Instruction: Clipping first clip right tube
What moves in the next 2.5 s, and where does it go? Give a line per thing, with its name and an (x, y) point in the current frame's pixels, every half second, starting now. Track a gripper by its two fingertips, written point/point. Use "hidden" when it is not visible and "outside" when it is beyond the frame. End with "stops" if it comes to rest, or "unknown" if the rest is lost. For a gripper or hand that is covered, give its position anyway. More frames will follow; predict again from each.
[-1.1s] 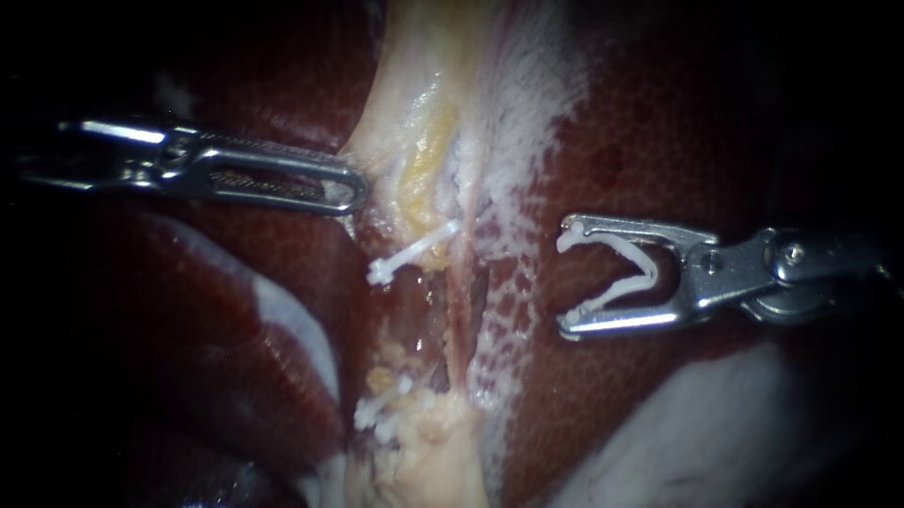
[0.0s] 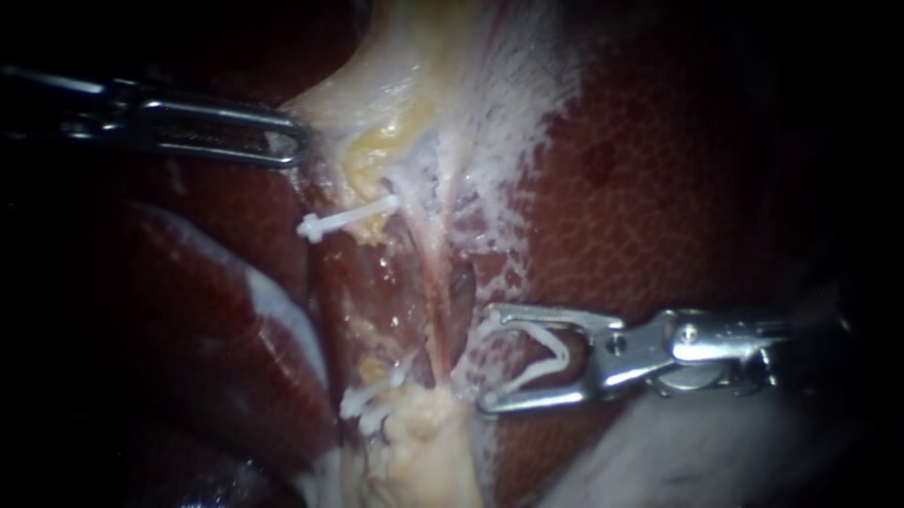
white surgical clip: (523, 358) (493, 347) (449, 361) (429, 381) (435, 341) (435, 341)
right gripper: (487, 310)/(479, 405) (456, 303)/(449, 391) (415, 323)/(403, 406) (386, 337)/(380, 429) (388, 330)/(384, 351) (387, 330)/(384, 351)

